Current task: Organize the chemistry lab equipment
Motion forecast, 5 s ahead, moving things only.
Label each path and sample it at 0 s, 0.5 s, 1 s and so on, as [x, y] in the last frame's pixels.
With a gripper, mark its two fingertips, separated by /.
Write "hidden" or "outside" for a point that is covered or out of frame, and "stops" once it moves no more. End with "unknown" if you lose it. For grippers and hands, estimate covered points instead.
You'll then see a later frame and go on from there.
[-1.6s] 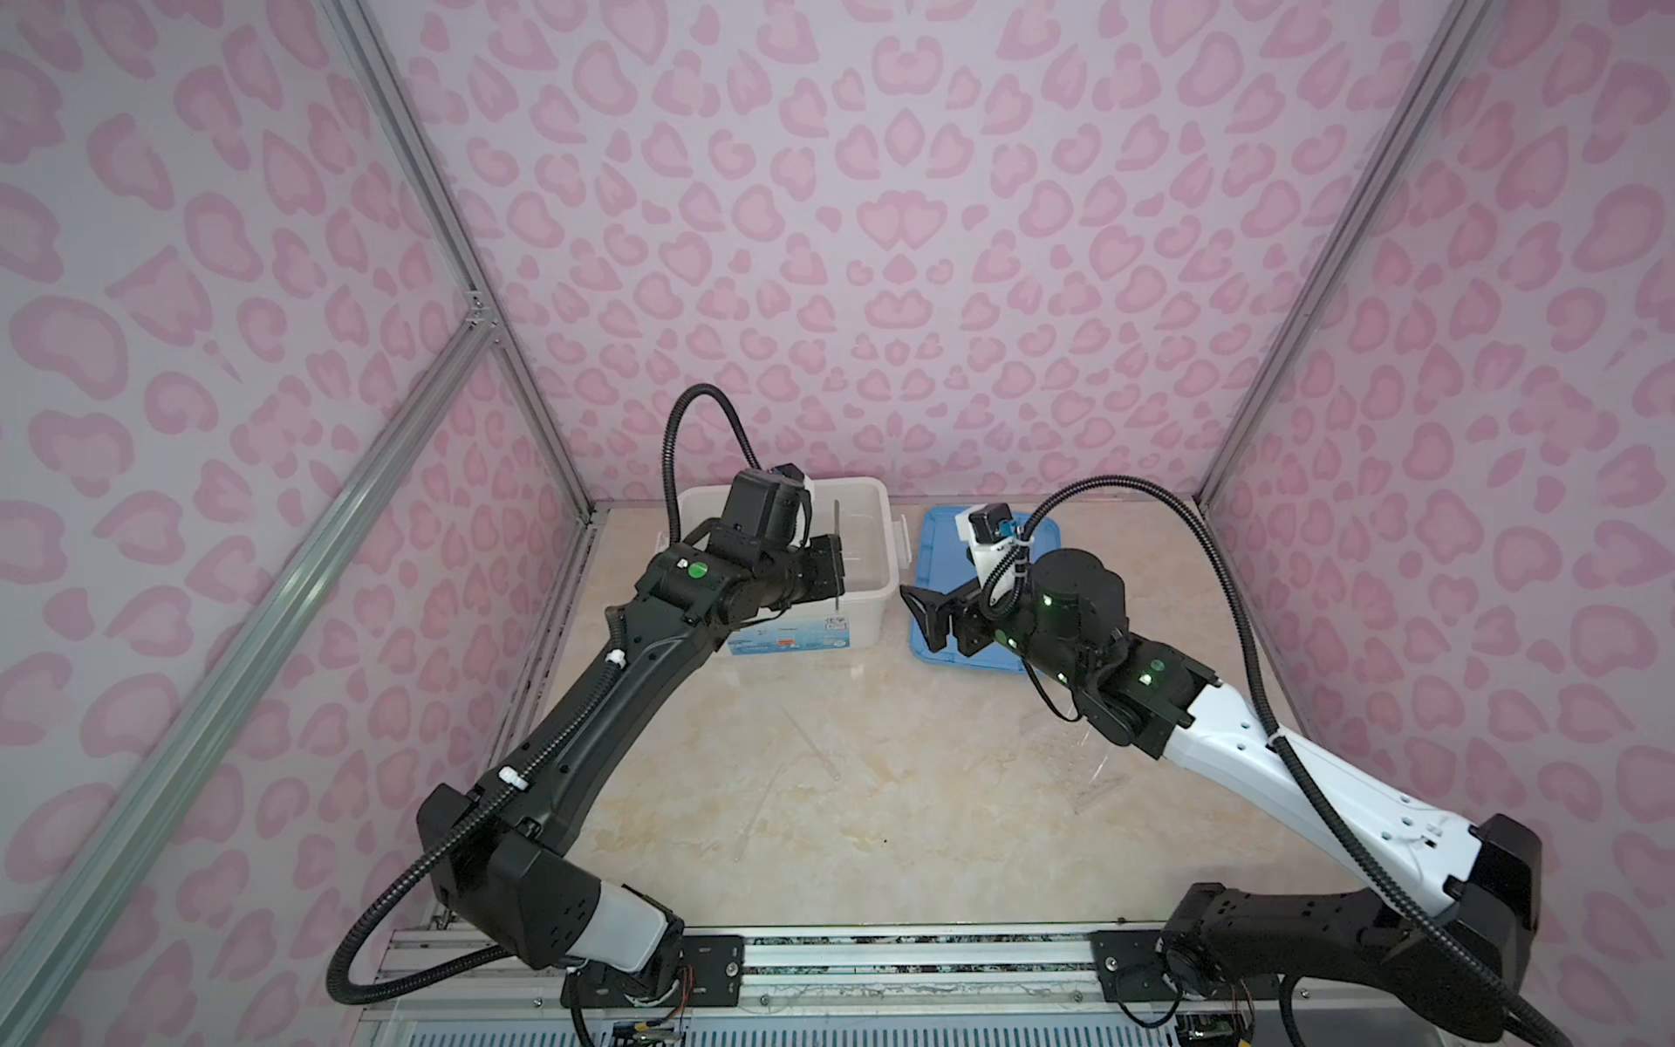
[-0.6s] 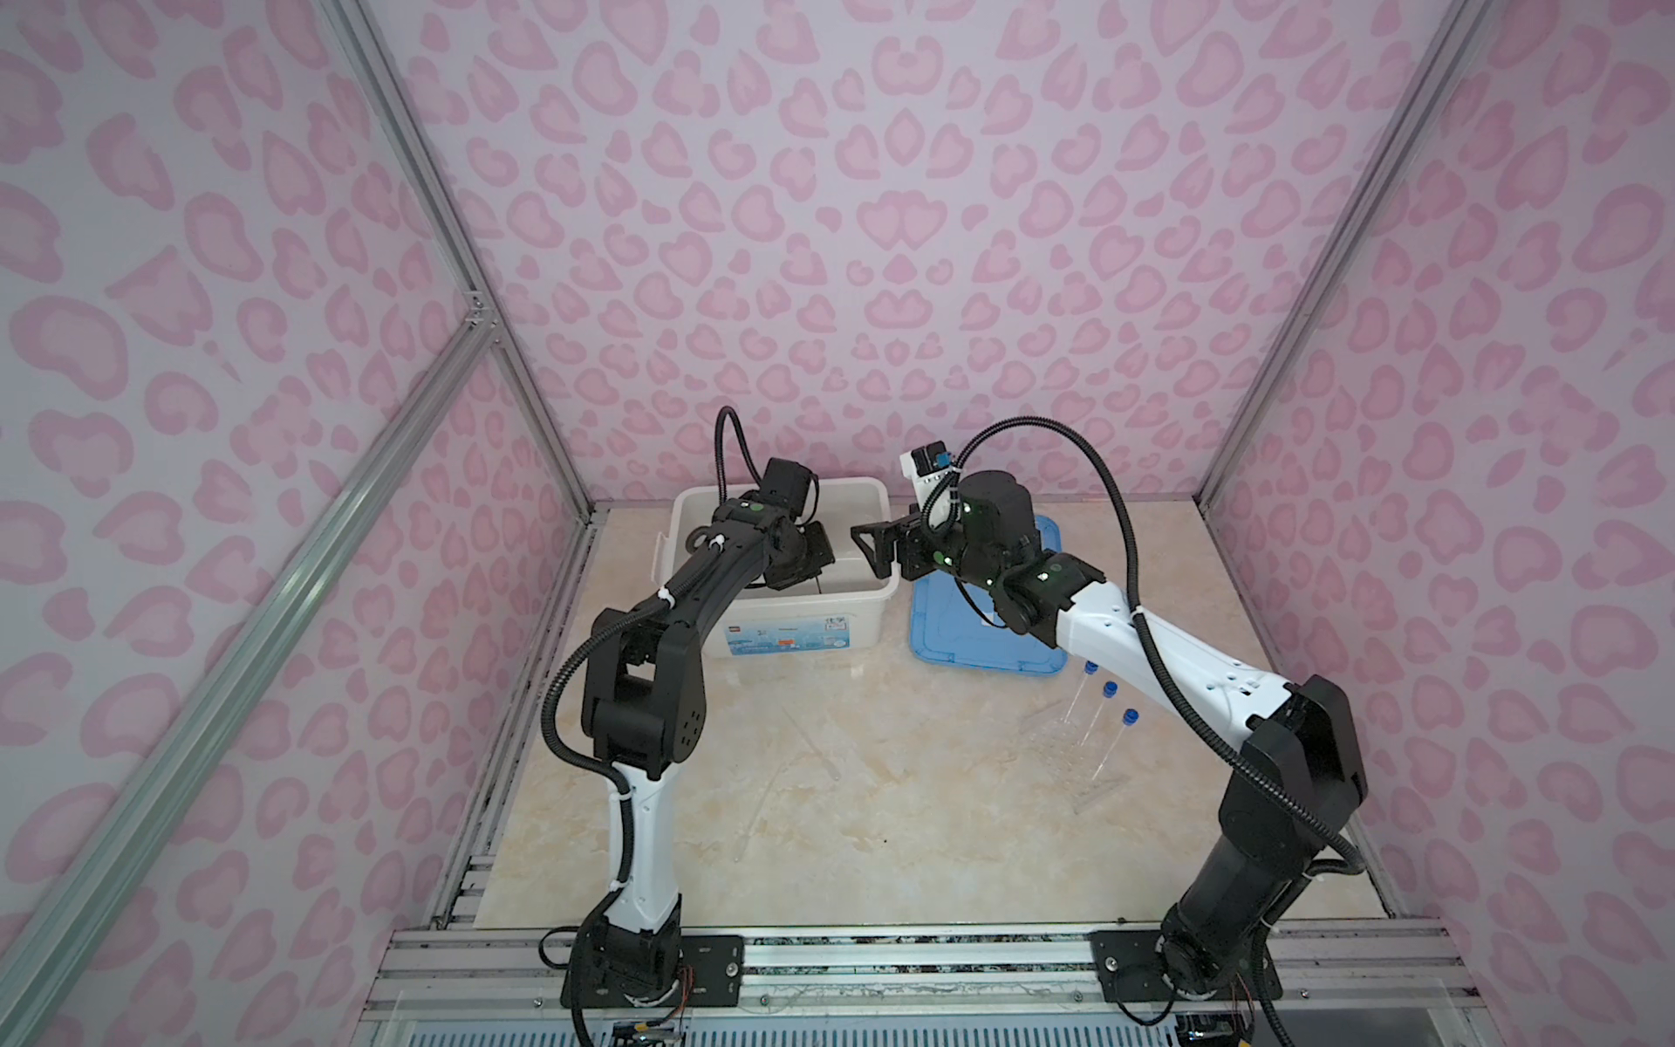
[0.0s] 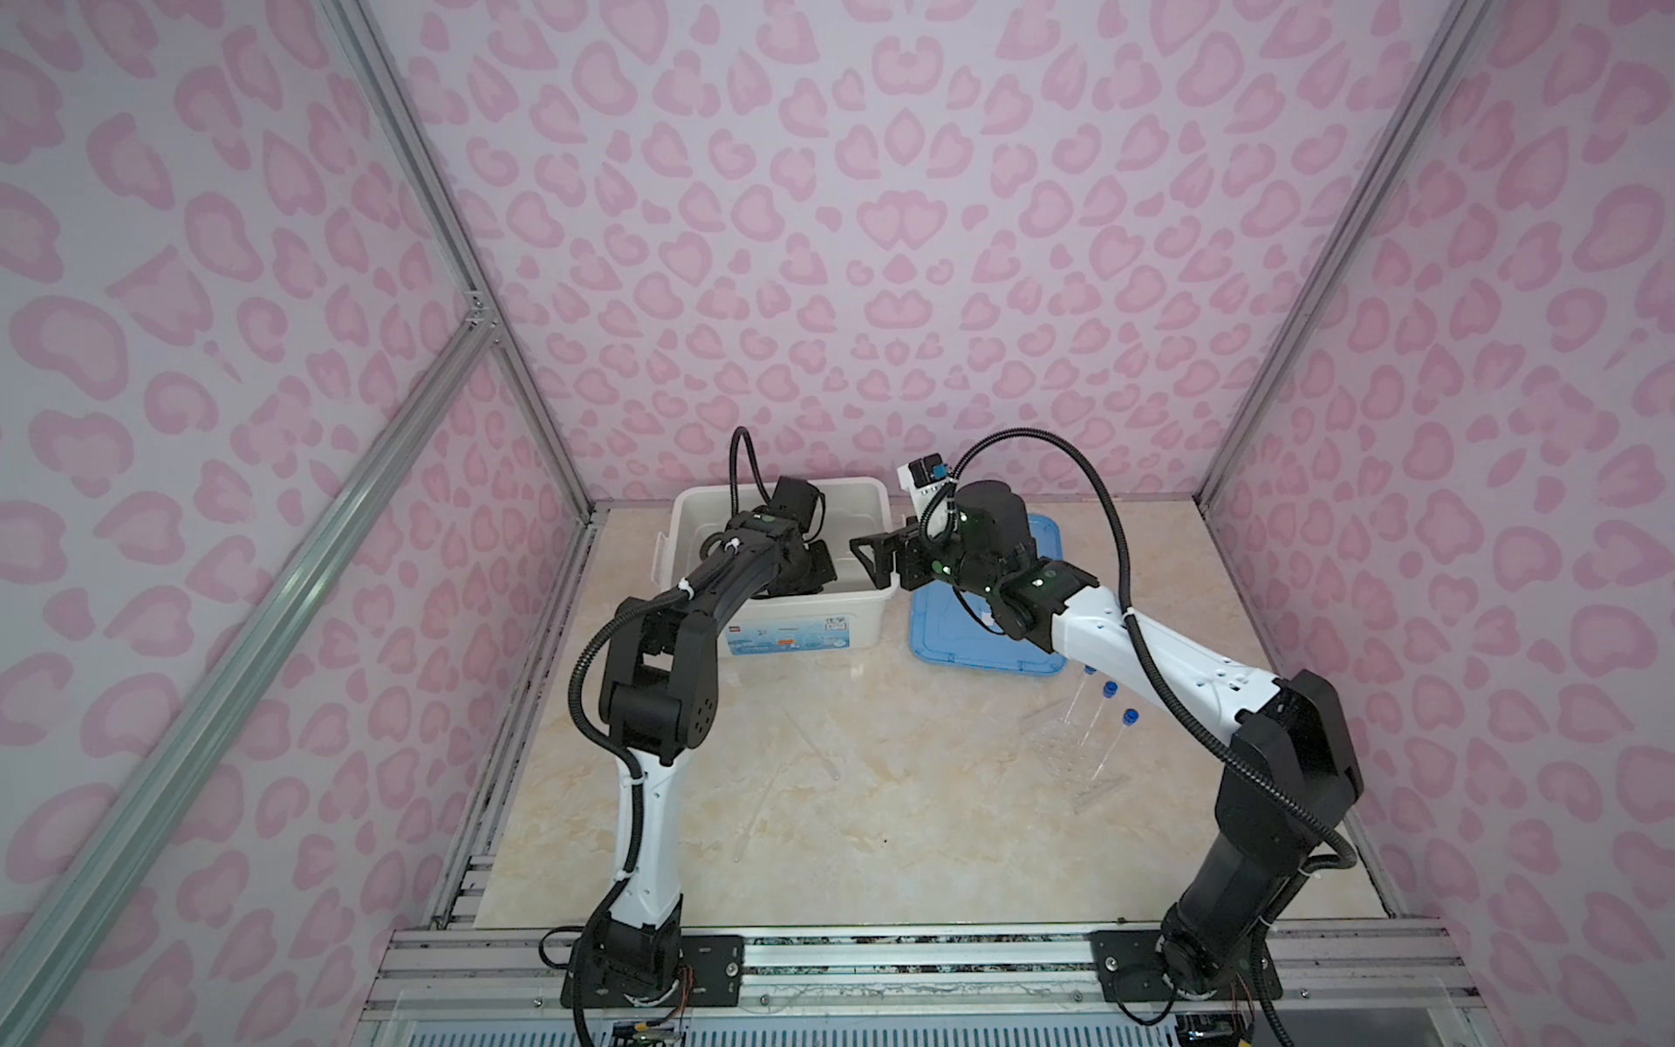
robot's left gripper: [815, 586]/[817, 586] [812, 600]/[813, 600] [805, 607]/[811, 605] [791, 607]/[818, 600] [781, 606]/[825, 594] [780, 608]/[829, 595] [776, 609]/[829, 596] [777, 582]/[827, 567] [770, 549]/[819, 533] [757, 584]/[816, 572] [764, 714]/[807, 708]
robot's right gripper: [853, 543]/[906, 523] [852, 546]/[904, 527] [865, 542]/[916, 528] [872, 539]/[923, 525] [873, 537]/[924, 522] [867, 542]/[917, 526] [858, 543]/[909, 527] [843, 557]/[890, 539] [844, 548]/[890, 530] [845, 570]/[894, 542] [866, 662]/[916, 621]

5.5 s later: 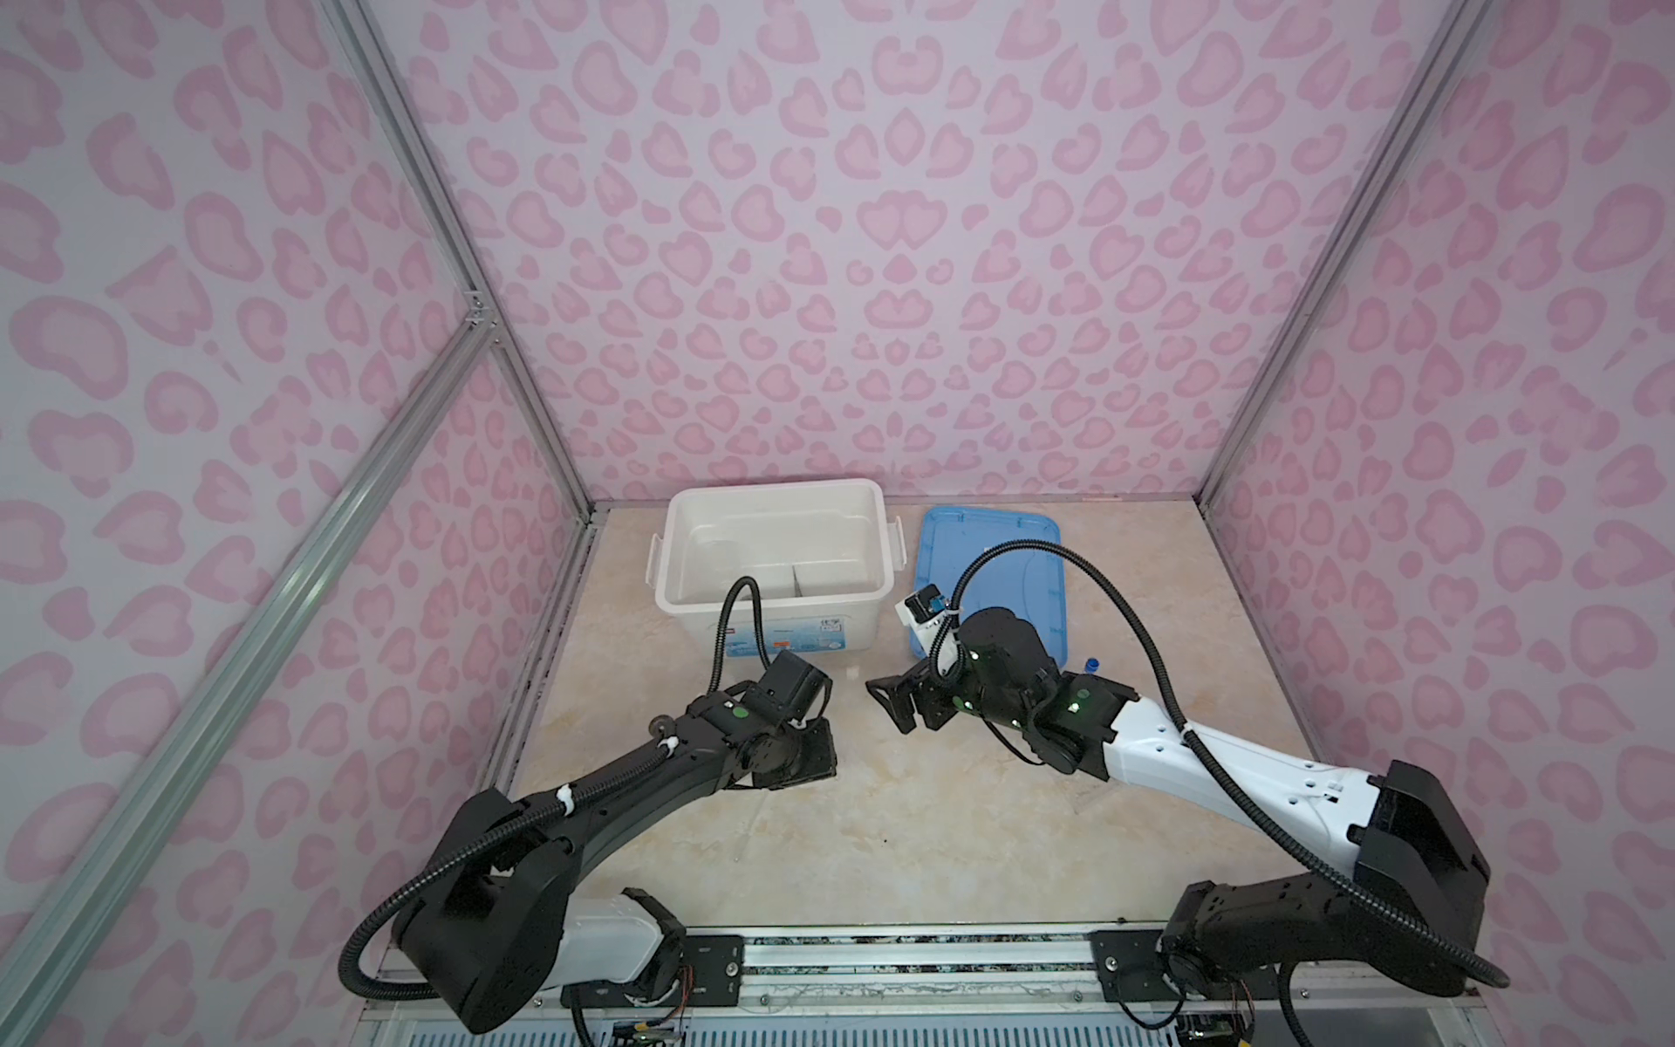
clear plastic dropper: [817, 751] [817, 751] [817, 751] [821, 693] [829, 596] hidden hidden hidden hidden hidden hidden
robot's left gripper: [804, 767]/[834, 760] [804, 772]/[831, 765] [819, 768]/[831, 766] [825, 759]/[827, 759] [837, 625]/[839, 625] [847, 555]/[848, 555] [855, 586]/[856, 586] [858, 598]/[862, 598] [855, 600]/[866, 599] [837, 594]/[866, 593] [811, 552]/[846, 551]
robot's right gripper: [868, 685]/[920, 646] [863, 689]/[915, 649] [872, 692]/[925, 652] [888, 666]/[944, 632] [904, 601]/[962, 576] [876, 546]/[931, 531] [873, 562]/[926, 548] [877, 573]/[930, 559] [880, 572]/[934, 557] [887, 569]/[942, 554] [897, 561]/[953, 544]

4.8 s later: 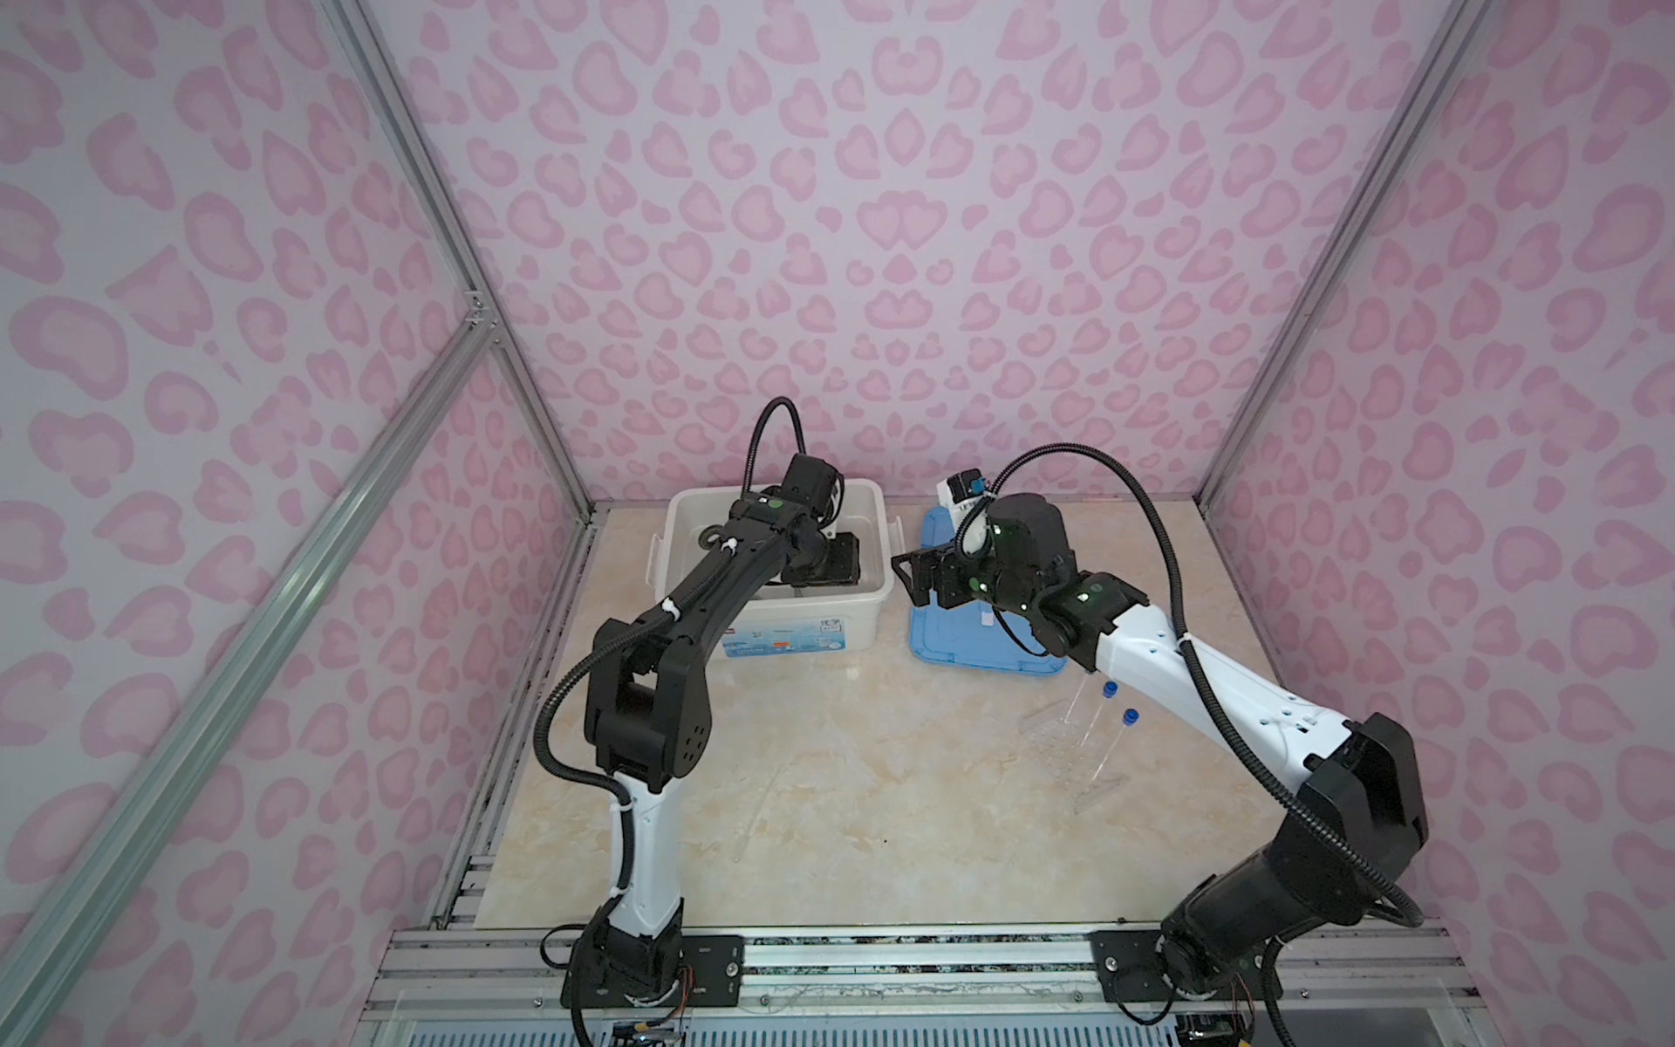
clear glass stirring rod: [756, 817] [756, 817] [756, 817] [756, 817] [756, 817] [771, 798] [814, 638] [849, 555] hidden hidden hidden
robot's left gripper: [827, 575]/[860, 574] [778, 600]/[817, 600] [726, 749]/[766, 746] [737, 827]/[765, 824] [738, 848]/[755, 845] [753, 833]/[755, 833] [803, 651]/[805, 651] [852, 555]/[853, 555] [852, 593]/[854, 593] [852, 621]/[854, 621] [849, 638]/[850, 638]
robot's right gripper: [894, 561]/[950, 545] [906, 566]/[962, 547] [879, 618]/[930, 586] [865, 621]/[915, 586] [863, 620]/[914, 585] [867, 621]/[919, 586] [892, 589]/[949, 565] [888, 555]/[942, 541] [882, 567]/[934, 552] stops

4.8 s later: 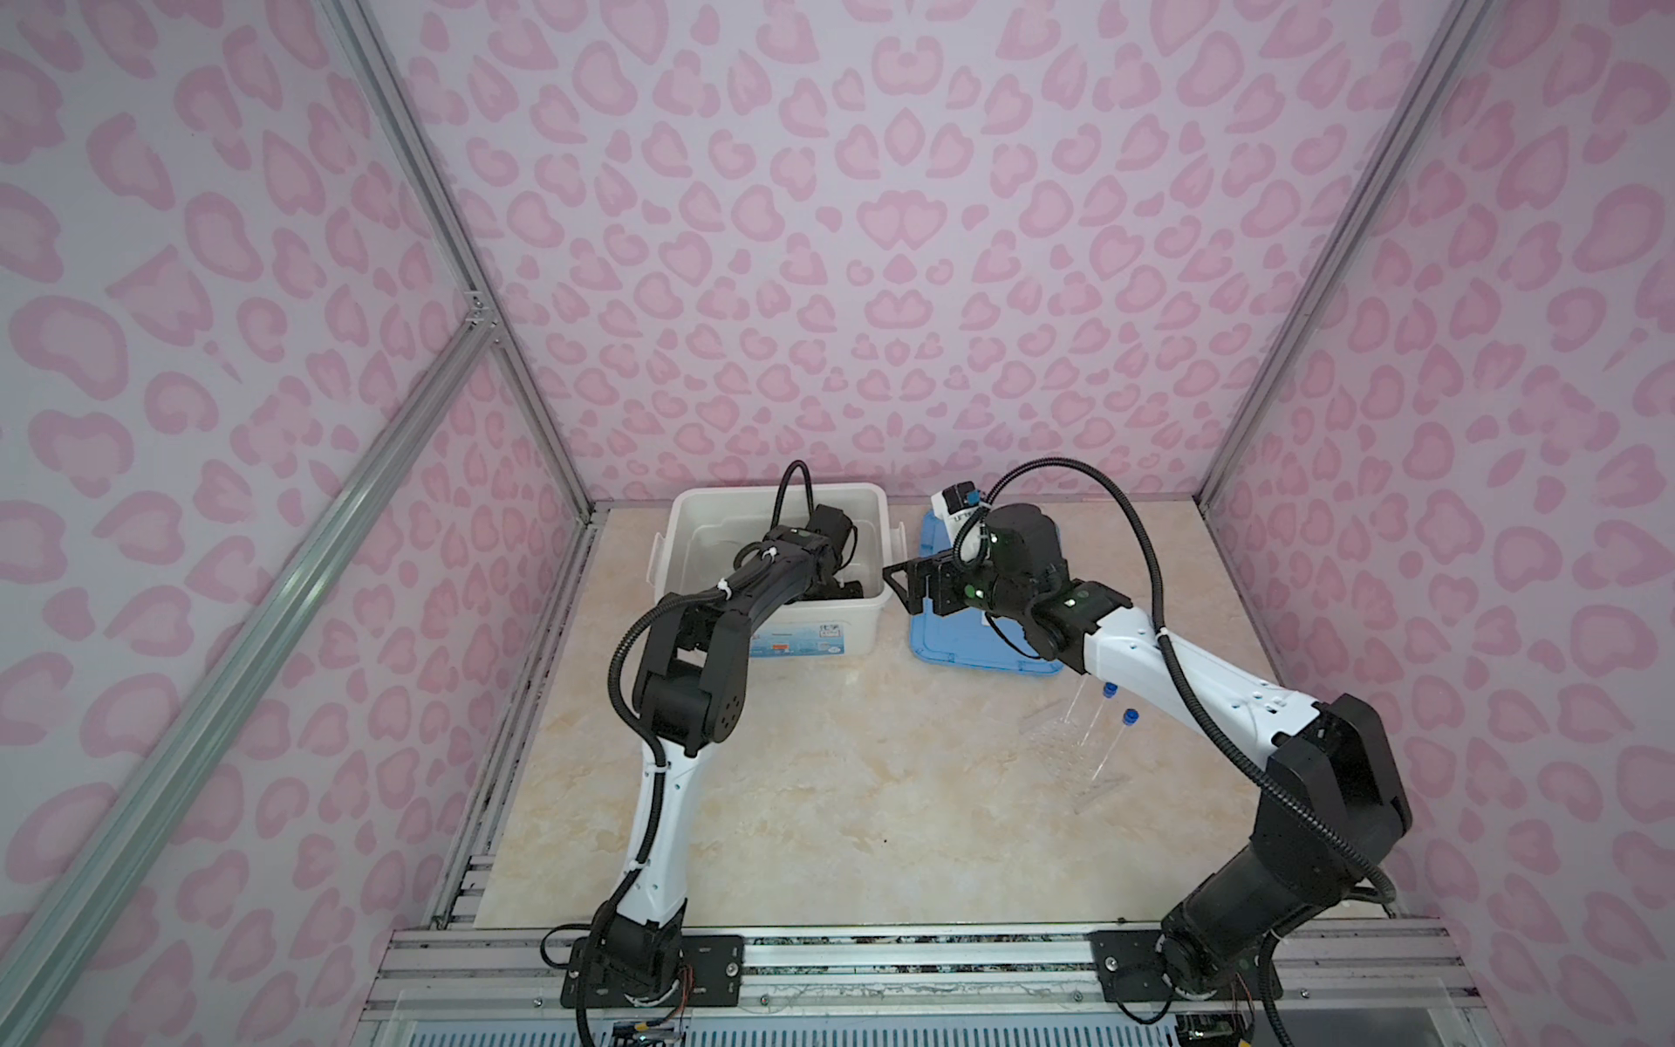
blue plastic lid: [989, 589] [989, 589] [989, 589] [989, 589] [989, 589] [989, 589] [989, 589] [989, 589] [989, 589] [998, 585] [1025, 569]
robot's left gripper: [848, 633]/[850, 633] [852, 646]/[855, 645] [860, 643]/[873, 642] [849, 636]/[879, 634] [844, 612]/[880, 609] [821, 569]/[885, 564] [823, 595]/[886, 595] [847, 602]/[904, 603] stops
robot's right gripper: [885, 572]/[937, 557] [886, 574]/[938, 559] [887, 577]/[939, 561] [889, 576]/[941, 561] [893, 573]/[946, 558] [910, 561]/[965, 546] [1011, 545]/[1070, 546] [1052, 561]/[1091, 565] [1056, 593]/[1075, 594] [1061, 605]/[1063, 606] [1102, 569]/[1104, 570]

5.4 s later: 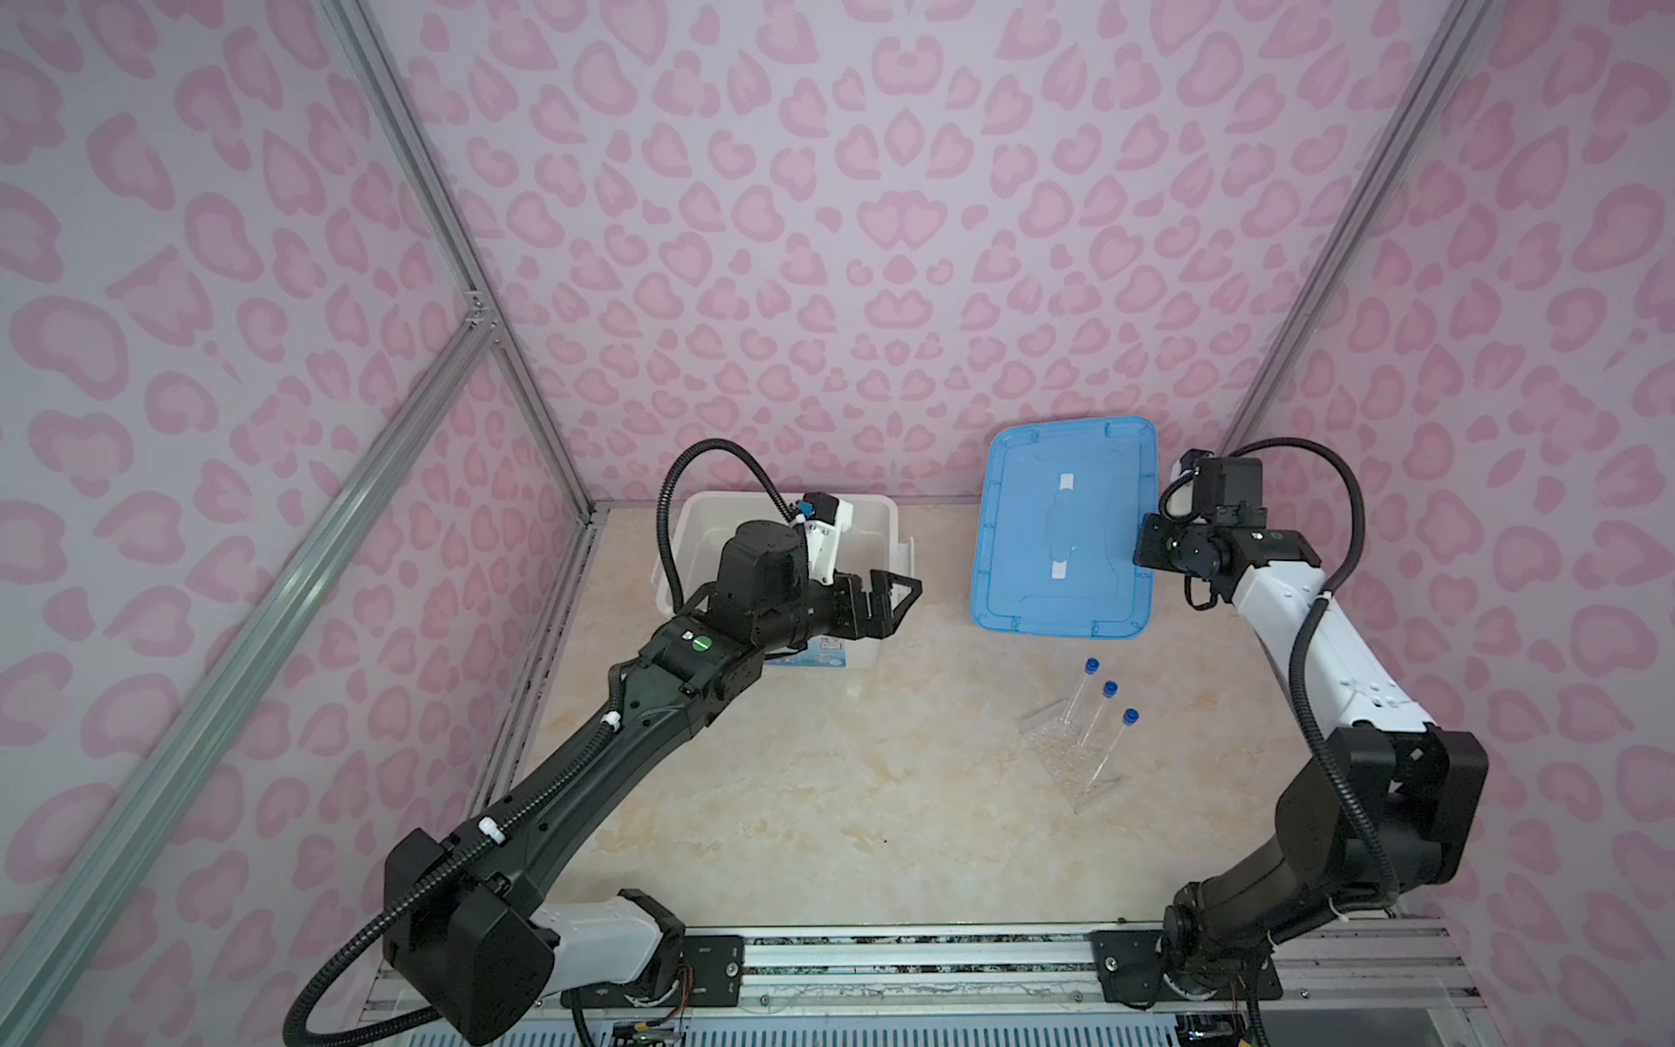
blue plastic lid: [1065, 526] [1058, 496] [1024, 482] [979, 492] [938, 492] [870, 464] [851, 512] [847, 560] [841, 565] stops
robot's left gripper: [863, 582]/[919, 587] [890, 538]/[939, 546] [923, 520]/[966, 531] [910, 529]/[932, 532] [885, 533]/[893, 534] [820, 502]/[829, 508] [815, 541]/[820, 549] [830, 572]/[835, 582] [827, 575]/[847, 607] [828, 605]/[861, 644] [849, 619]/[903, 648]
robot's right gripper: [1151, 540]/[1153, 540] [1165, 504]/[1167, 505] [1131, 514]/[1132, 514] [1068, 523]/[1069, 523] [1018, 515]/[1043, 520] [1010, 433]/[1046, 448] [961, 424]/[994, 449] [937, 496]/[959, 519] [932, 521]/[945, 538] [926, 541]/[933, 554] [922, 546]/[927, 555]

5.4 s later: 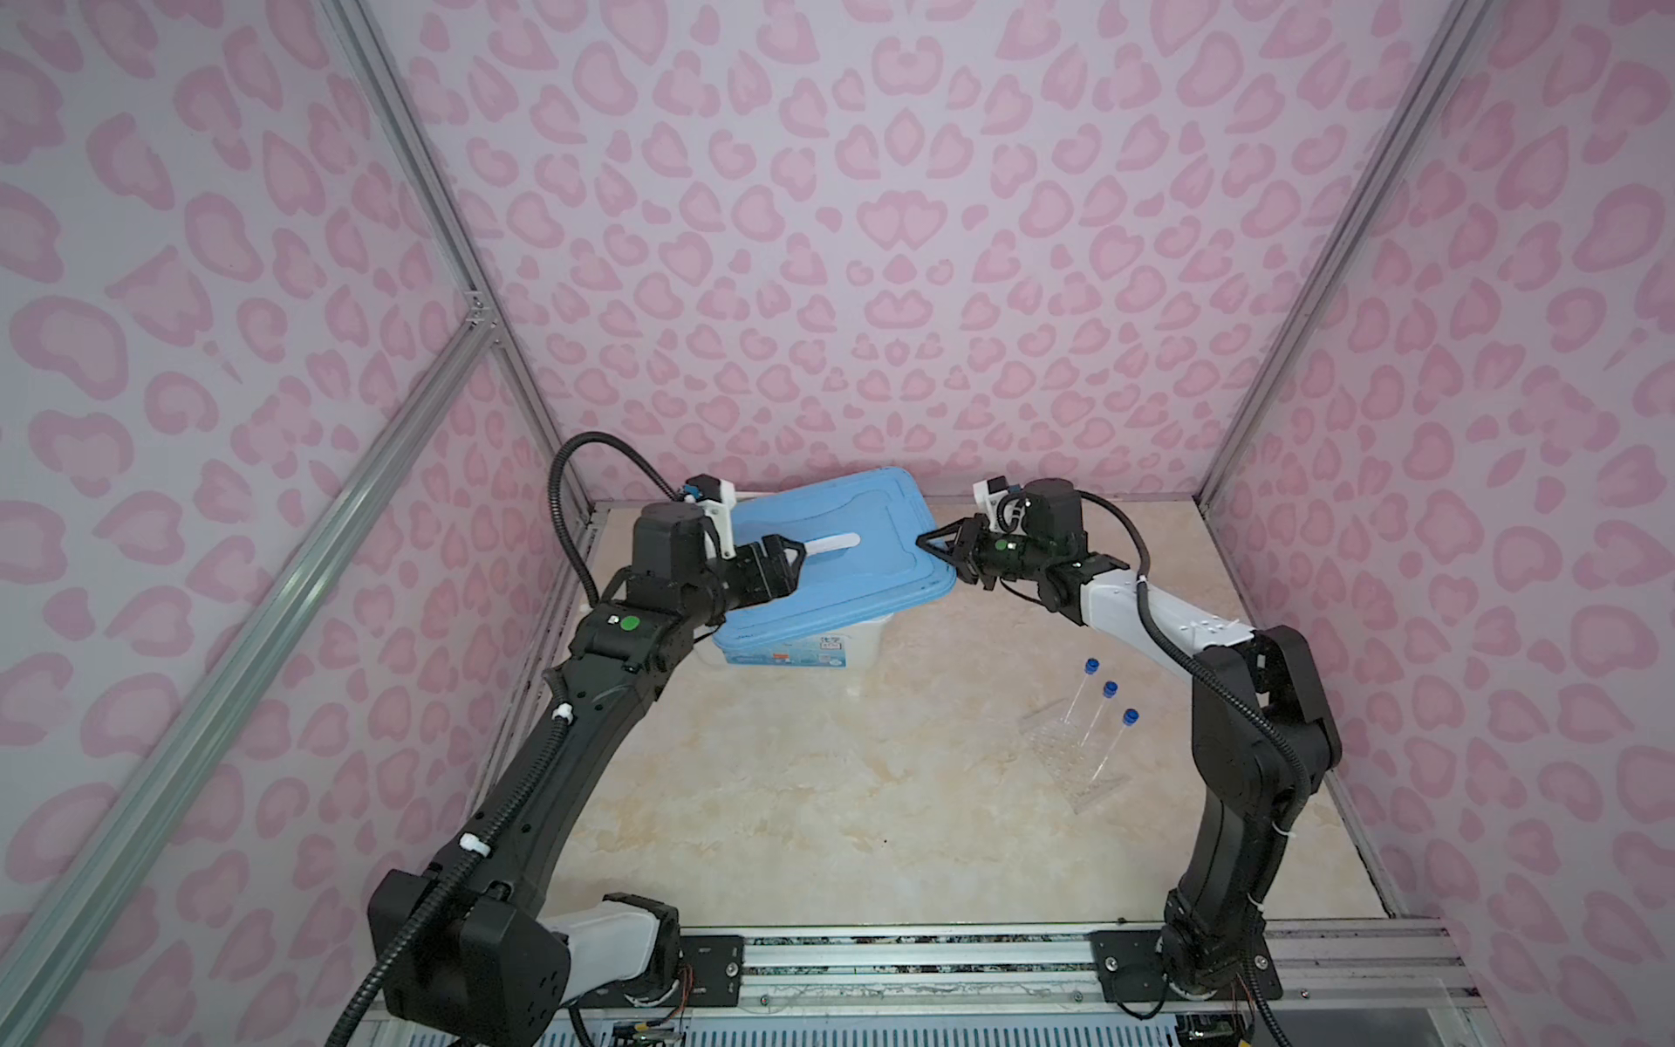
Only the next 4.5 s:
blue plastic lid: [827, 560] [806, 555] [798, 558] [798, 567] [796, 566] [793, 565] [790, 565] stops
robot's left gripper: [753, 563]/[802, 550] [668, 574]/[719, 550] [665, 568]/[711, 548] [670, 569]/[716, 546] [668, 564]/[709, 535] stops
robot's right gripper: [918, 541]/[924, 550] [905, 544]/[913, 553] [888, 548]/[903, 560] [882, 548]/[901, 561] [876, 547]/[896, 559] [865, 537]/[899, 552] [849, 541]/[892, 554] [863, 541]/[906, 555] [889, 560]/[911, 570] [879, 551]/[898, 558]

